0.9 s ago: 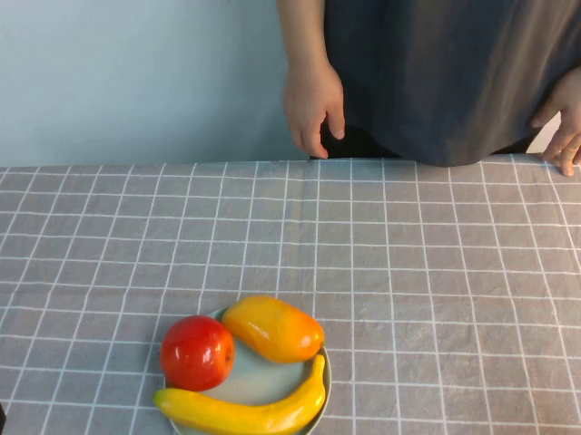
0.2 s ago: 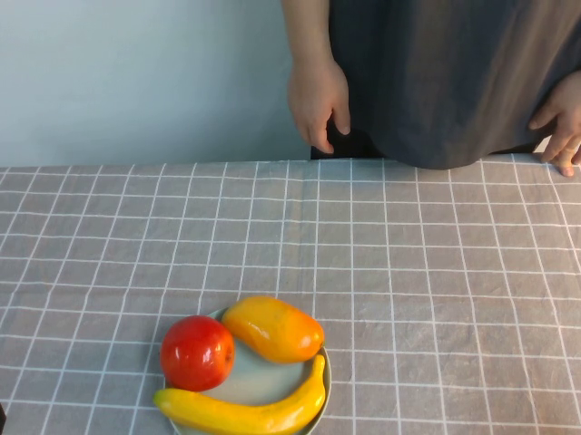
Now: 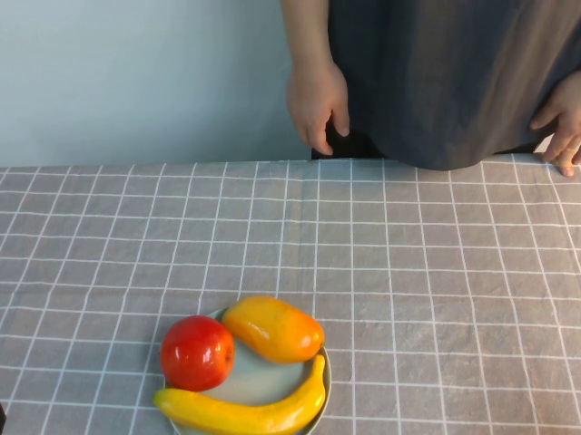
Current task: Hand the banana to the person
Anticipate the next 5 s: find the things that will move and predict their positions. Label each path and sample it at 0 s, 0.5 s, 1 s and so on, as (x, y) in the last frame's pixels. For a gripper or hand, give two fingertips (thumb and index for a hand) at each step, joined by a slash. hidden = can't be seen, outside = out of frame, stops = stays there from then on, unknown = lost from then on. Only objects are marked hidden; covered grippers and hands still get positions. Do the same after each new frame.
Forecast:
yellow banana: (249, 411) (249, 411) (249, 411) (249, 411) (249, 411) (249, 411) (250, 409) (246, 400) (227, 364) (251, 232) (277, 183)
human hand on the left: (344, 133)/(329, 152) (341, 140)/(326, 159) (337, 147)/(326, 166) (333, 154)/(325, 173) (330, 153)/(321, 173) (335, 150)/(329, 170) (333, 147)/(327, 169) (344, 166)/(336, 186) (344, 191)/(341, 216) (264, 215)/(286, 260) (217, 210)/(260, 247)
robot's left gripper: outside outside outside (56, 409)/(57, 409) (195, 407)/(195, 407) (258, 400)/outside (286, 390)/outside (284, 406)/(278, 433) (260, 387)/(255, 418) (278, 216)/(279, 253) (315, 184)/(313, 217)

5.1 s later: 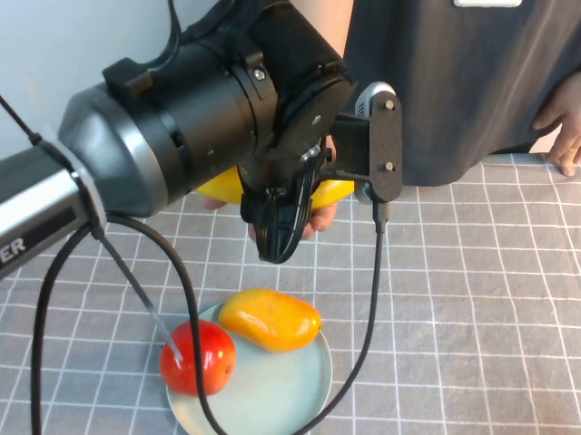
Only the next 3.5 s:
yellow banana: (282, 179) (282, 184) (284, 184) (291, 169) (292, 153) (289, 141) (287, 141) (281, 144)
human hand on the left: (210, 206)/(258, 238) (227, 199)/(260, 243) (246, 190)/(264, 243) (269, 176)/(272, 218) (277, 161)/(274, 198) (273, 148)/(270, 187) (270, 149)/(268, 187) (263, 152)/(262, 190)
robot's left gripper: (314, 187)/(312, 219) (308, 157)/(315, 232) (137, 219)/(164, 265) (2, 369)/(3, 370) outside outside outside outside

